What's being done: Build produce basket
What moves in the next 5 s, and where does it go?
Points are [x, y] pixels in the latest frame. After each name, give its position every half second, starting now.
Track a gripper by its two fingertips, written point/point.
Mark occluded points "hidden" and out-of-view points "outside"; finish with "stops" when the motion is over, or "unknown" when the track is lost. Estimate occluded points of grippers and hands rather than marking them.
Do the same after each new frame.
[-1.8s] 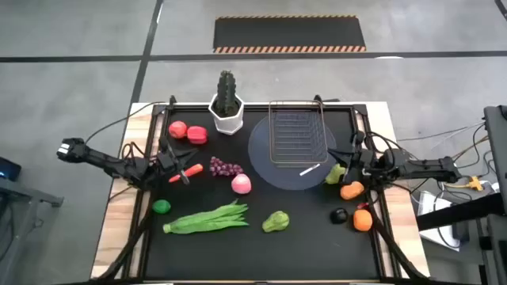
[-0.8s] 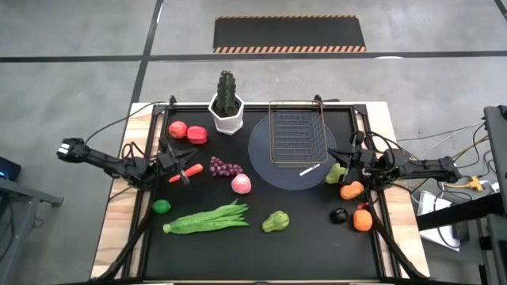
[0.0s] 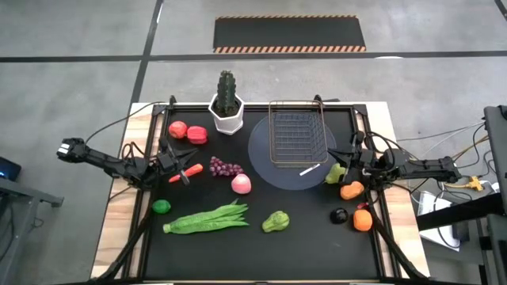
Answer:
left gripper: [197, 151]/[196, 149] [197, 151]/[196, 149] [196, 151]/[195, 149] [196, 151]/[194, 148] [194, 151]/[193, 148] [192, 151]/[191, 148] [189, 150]/[189, 147] [187, 148]/[185, 146] [187, 148]/[185, 146] [185, 146]/[184, 143] [184, 144]/[182, 141]
right gripper: [327, 151]/[328, 149] [327, 151]/[328, 149] [328, 149]/[329, 147] [328, 147]/[330, 145] [329, 146]/[331, 143] [333, 145]/[334, 142] [336, 144]/[337, 142] [319, 156]/[319, 154] [292, 186]/[292, 184] [291, 200]/[288, 188] [296, 211]/[293, 192]

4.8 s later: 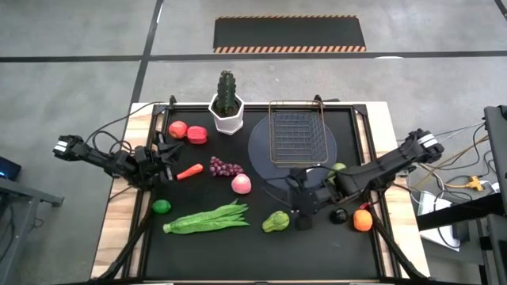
dark round fruit: [339, 215] hidden hidden hidden hidden hidden hidden [273, 168] [265, 127] hidden hidden
left gripper: [185, 144]/[183, 142] [184, 143]/[182, 141] [182, 142]/[180, 140] [181, 142]/[179, 139] [181, 141]/[178, 139] [180, 141]/[178, 138] [177, 139]/[174, 136] [168, 133]/[165, 131] stops
right gripper: [290, 209]/[286, 190] [305, 213]/[304, 195] [320, 217]/[322, 200] [334, 222]/[340, 204] [336, 222]/[341, 208] [333, 222]/[338, 208] [309, 211]/[313, 198] [272, 175]/[274, 162] [263, 133]/[267, 120] [284, 121]/[291, 110] [282, 128]/[291, 118]

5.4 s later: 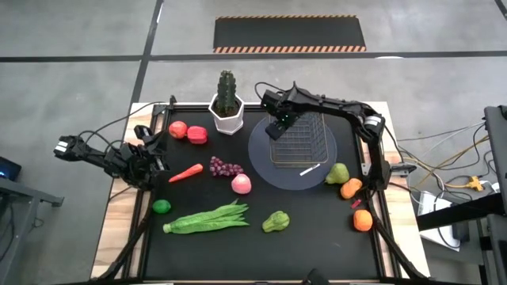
orange carrot: [186, 173] [186, 173] [186, 173] [186, 173] [186, 173] [186, 173] [186, 173] [186, 173] [186, 174] [191, 171] [213, 166]
left gripper: [166, 132]/[163, 131] [167, 134]/[164, 132] [182, 162]/[177, 150] [186, 172]/[181, 155] [190, 178]/[183, 159] [192, 184]/[185, 162] [186, 184]/[179, 166] [188, 182]/[182, 167] [186, 178]/[183, 172] [191, 175]/[188, 169] [214, 169]/[211, 162]
right gripper: [281, 134]/[292, 124] [277, 133]/[295, 120] [279, 126]/[294, 112] [277, 140]/[289, 123] [275, 156]/[284, 138] [273, 172]/[280, 151] [273, 173]/[281, 152] [273, 174]/[282, 153] [273, 174]/[282, 153] [274, 176]/[280, 155] [272, 180]/[272, 160]

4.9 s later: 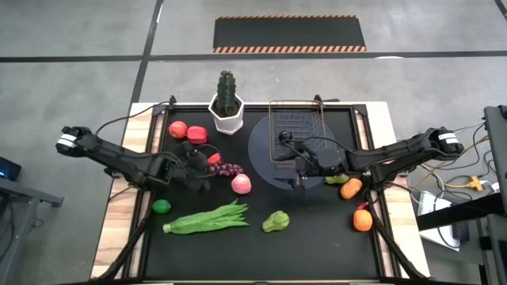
orange carrot: [205, 164] [233, 170] [244, 180] [244, 179] [245, 179] [245, 178] [271, 155] [288, 127] [294, 115] [293, 118] [292, 121]
left gripper: [206, 168]/[203, 161] [236, 173]/[234, 166] [246, 182]/[243, 175] [248, 182]/[243, 172] stops
right gripper: [274, 179]/[275, 159] [267, 183]/[265, 162] [253, 180]/[253, 161] [252, 178]/[252, 163] [251, 175]/[252, 165] [250, 173]/[251, 167] [270, 154]/[272, 148] [284, 126]/[289, 121] [289, 114]/[295, 110] [289, 118]/[295, 114] [287, 127]/[292, 121]

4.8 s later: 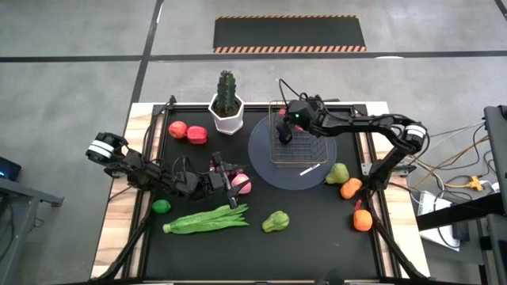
green lime: [161, 207] [161, 207] [161, 207] [161, 207] hidden hidden hidden hidden hidden [211, 187] [239, 184]
left gripper: [252, 180]/[245, 167] [247, 188]/[241, 172] [243, 196]/[236, 176] [229, 203]/[223, 181] [202, 207]/[198, 186] [176, 212]/[173, 192] [162, 215]/[163, 196] [159, 213]/[163, 200] [169, 209]/[172, 196] [214, 194]/[210, 181] [241, 191]/[237, 178]
right gripper: [288, 121]/[293, 116] [286, 136]/[290, 127] [285, 150]/[288, 137] [283, 160]/[285, 145] [282, 163]/[284, 148] [280, 167]/[282, 152] [280, 168]/[281, 154] [280, 168]/[281, 154] [279, 168]/[281, 154] [279, 173]/[278, 158] [276, 185]/[268, 166]

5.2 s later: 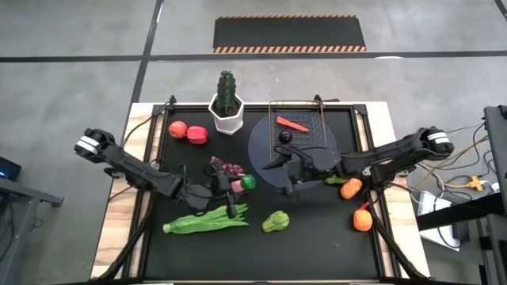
green lime: [247, 183] [253, 181] [254, 182] hidden hidden [305, 135] [305, 138] [304, 138] hidden [303, 138] [303, 138]
left gripper: [249, 189]/[245, 176] [253, 188]/[249, 174] [252, 191]/[246, 171] [246, 188]/[238, 166] [239, 182]/[230, 161] [238, 181]/[230, 161] [240, 185]/[233, 165] [243, 188]/[236, 169] stops
right gripper: [275, 191]/[262, 169] [260, 191]/[247, 173] [259, 190]/[249, 175] [267, 174]/[263, 161] [285, 151]/[287, 138] [300, 140]/[306, 129] [299, 146]/[309, 130] [294, 138]/[304, 122] [279, 144]/[285, 127] [276, 171]/[275, 154] [276, 178]/[275, 161]

